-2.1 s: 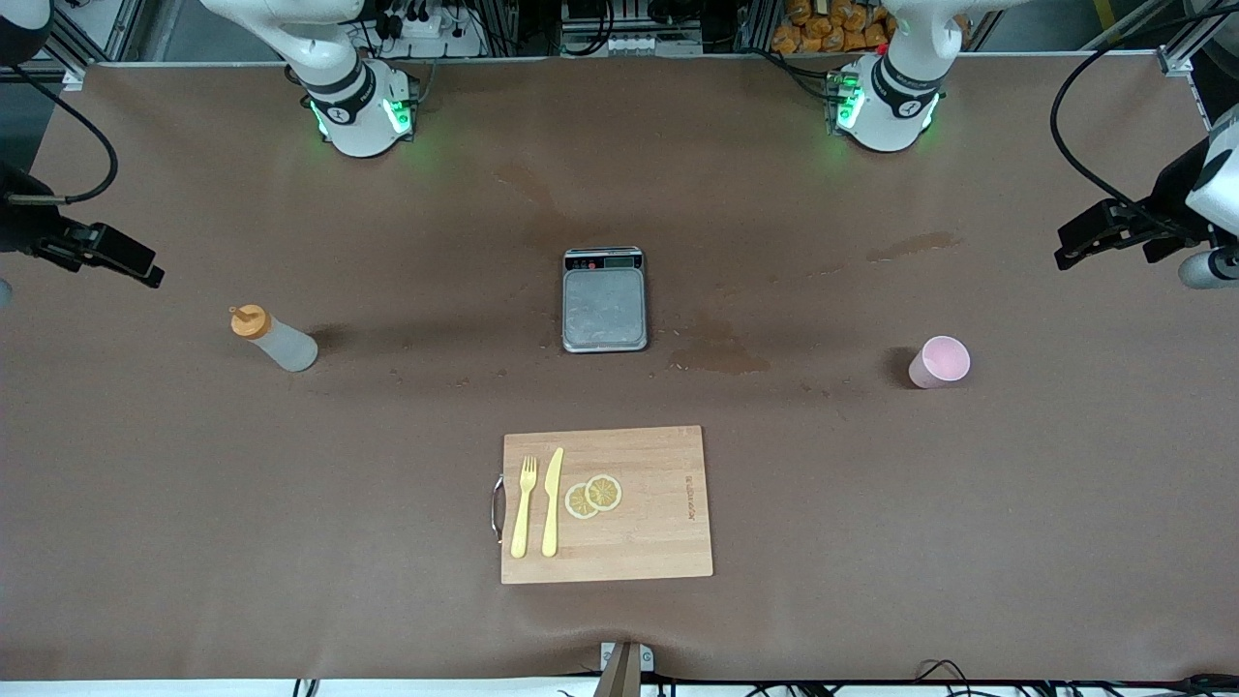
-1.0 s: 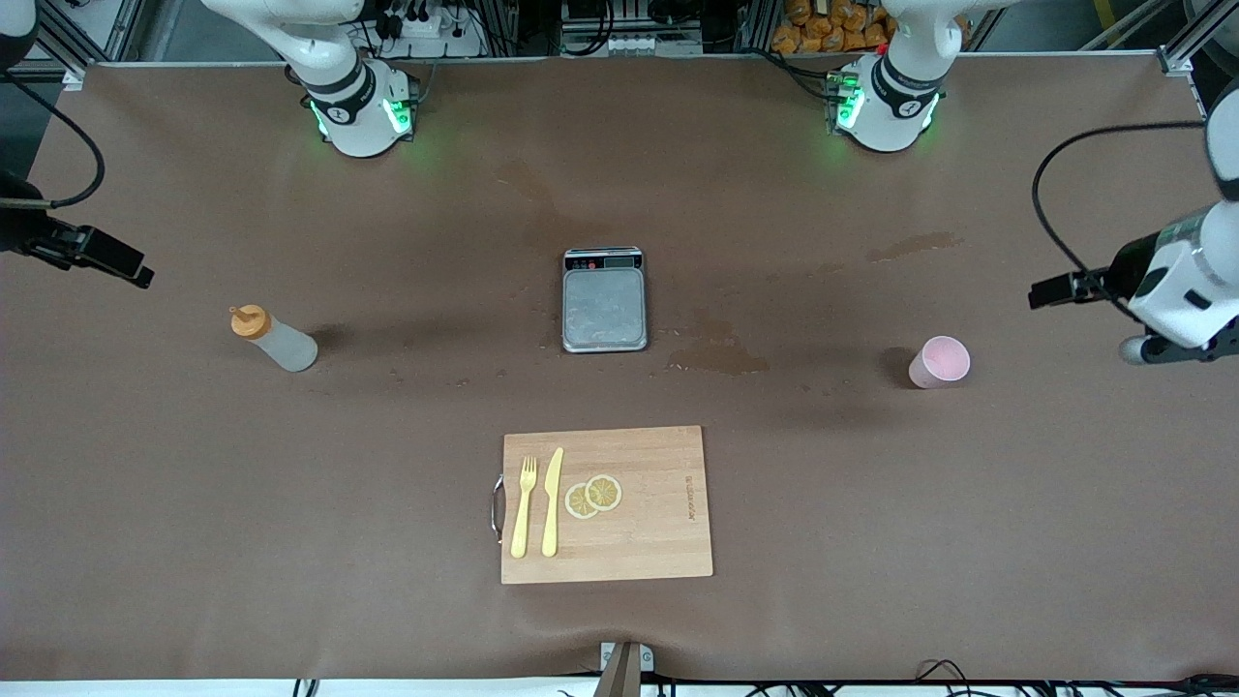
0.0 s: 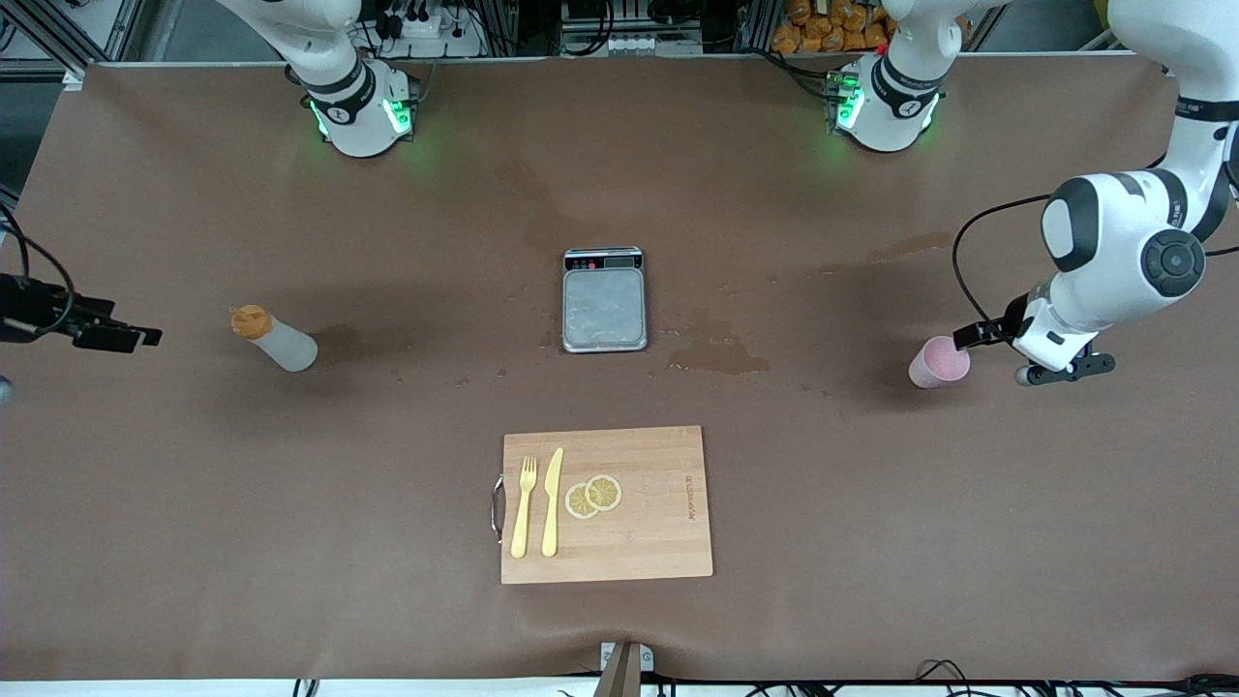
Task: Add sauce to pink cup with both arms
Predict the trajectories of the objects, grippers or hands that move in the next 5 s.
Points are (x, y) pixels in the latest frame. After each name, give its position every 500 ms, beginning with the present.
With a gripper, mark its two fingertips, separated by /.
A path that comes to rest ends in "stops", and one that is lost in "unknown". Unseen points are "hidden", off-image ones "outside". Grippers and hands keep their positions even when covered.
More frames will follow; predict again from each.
pink cup: (939, 362) (939, 361) (935, 359) (926, 361) (879, 359) (769, 344) (661, 323) (613, 311) (602, 307) stops
robot's left gripper: (960, 345)/(1010, 336) (954, 352)/(987, 345) (963, 355)/(966, 355) (950, 362)/(952, 361) (910, 360)/(913, 360) (788, 340)/(790, 340) (678, 313)/(680, 312) (633, 302)/(635, 302) (622, 299)/(624, 298) (615, 298)/(620, 296) (596, 311)/(634, 296)
robot's right gripper: (112, 309)/(157, 335) (141, 313)/(154, 352) (190, 325)/(188, 373) (221, 324)/(223, 371) (242, 323)/(246, 369) (256, 321)/(261, 366) (269, 319)/(276, 364) (282, 321)/(289, 355) (285, 326)/(289, 347) (288, 327)/(293, 348) (293, 335)/(299, 358)

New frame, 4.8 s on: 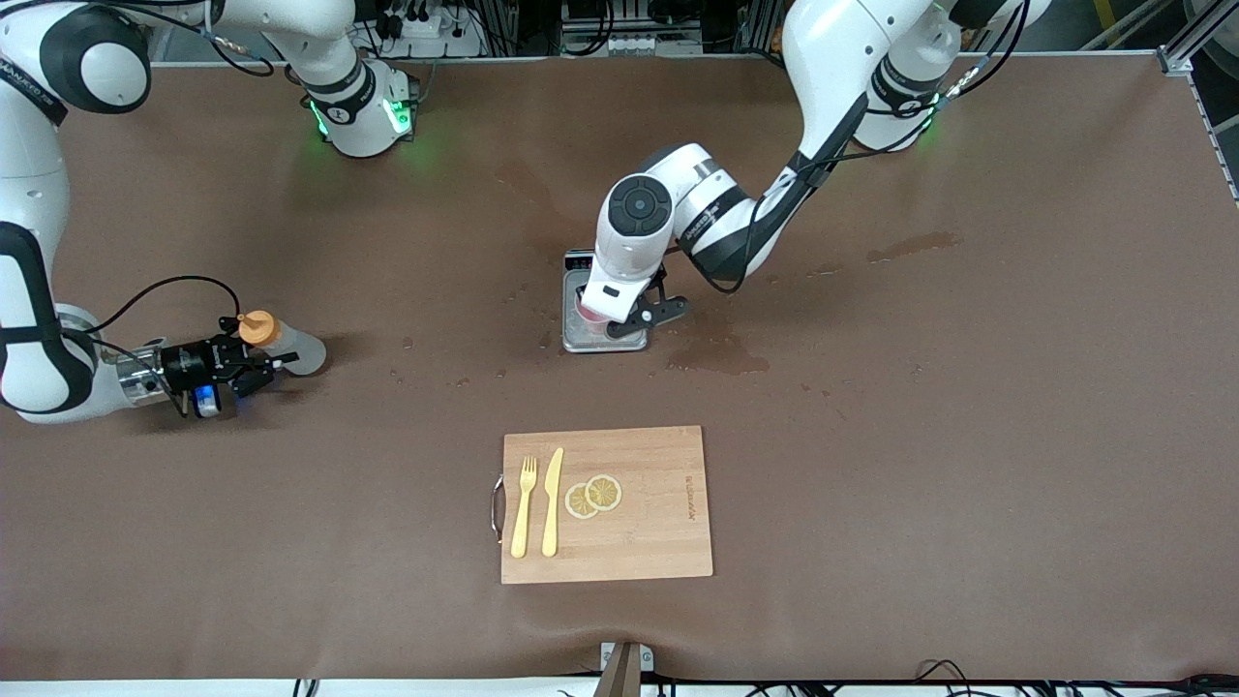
squeeze bottle with orange cap: (285, 345) (292, 353) (315, 356) (356, 354) (413, 345) (470, 331) (498, 317) (507, 302) (501, 289) (493, 284) (487, 294)
robot's left gripper: (604, 304)/(629, 295) (610, 320)/(660, 298) (735, 355)/(788, 323) (889, 363)/(952, 341) (993, 310)/(1066, 291) (1036, 282)/(1114, 270) stops
robot's right gripper: (291, 331)/(297, 353) (297, 337)/(305, 362) (319, 341)/(328, 368) (358, 341)/(367, 369) (408, 329)/(417, 357) (457, 313)/(461, 339) (477, 299)/(478, 324) (486, 281)/(486, 304) (470, 268)/(470, 291) stops

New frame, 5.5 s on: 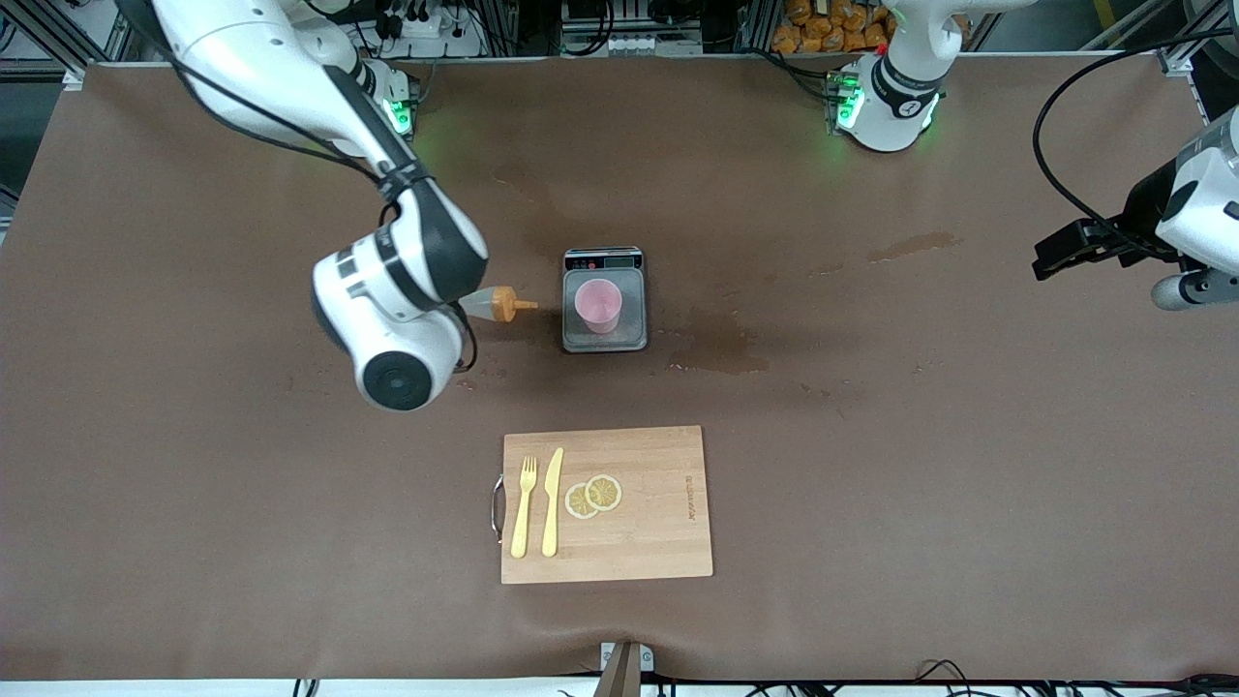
squeeze bottle with orange cap: (480, 304) (389, 315) (298, 327) (283, 331) (270, 334) (260, 338) (261, 342) stops
robot's left gripper: (1039, 273)/(1116, 260) (1045, 273)/(1123, 261) (1043, 272)/(1122, 261) (1029, 269)/(1109, 262) (1019, 270)/(1100, 264) (1006, 268)/(1087, 264) (1003, 267)/(1083, 264) (1006, 268)/(1087, 264) (1009, 268)/(1090, 264) (1018, 269)/(1098, 264) (1025, 270)/(1105, 264)
robot's right gripper: (454, 286)/(455, 309) (393, 311)/(402, 336) (301, 313)/(316, 338) (264, 319)/(276, 342) (258, 324)/(266, 346) (266, 326)/(274, 352) (268, 332)/(276, 361) (249, 333)/(260, 377) (200, 324)/(216, 372) (172, 312)/(202, 360) (127, 289)/(170, 333)

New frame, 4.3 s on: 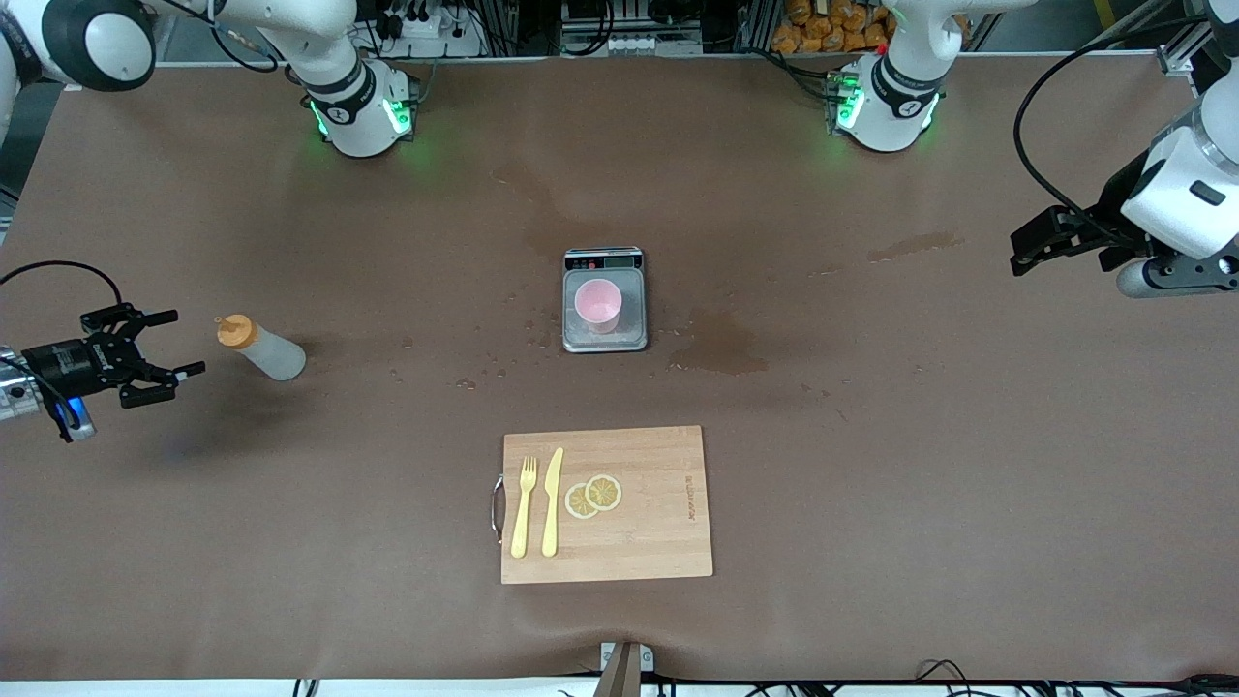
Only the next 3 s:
robot's left gripper: (1017, 269)/(1098, 264) (1024, 270)/(1105, 264) (1030, 271)/(1110, 264) (1037, 272)/(1117, 264) stops
robot's right gripper: (178, 315)/(204, 363) (137, 295)/(175, 342) (118, 278)/(165, 320) (139, 255)/(201, 291) (117, 232)/(187, 256) (79, 229)/(158, 247) (65, 234)/(150, 248)

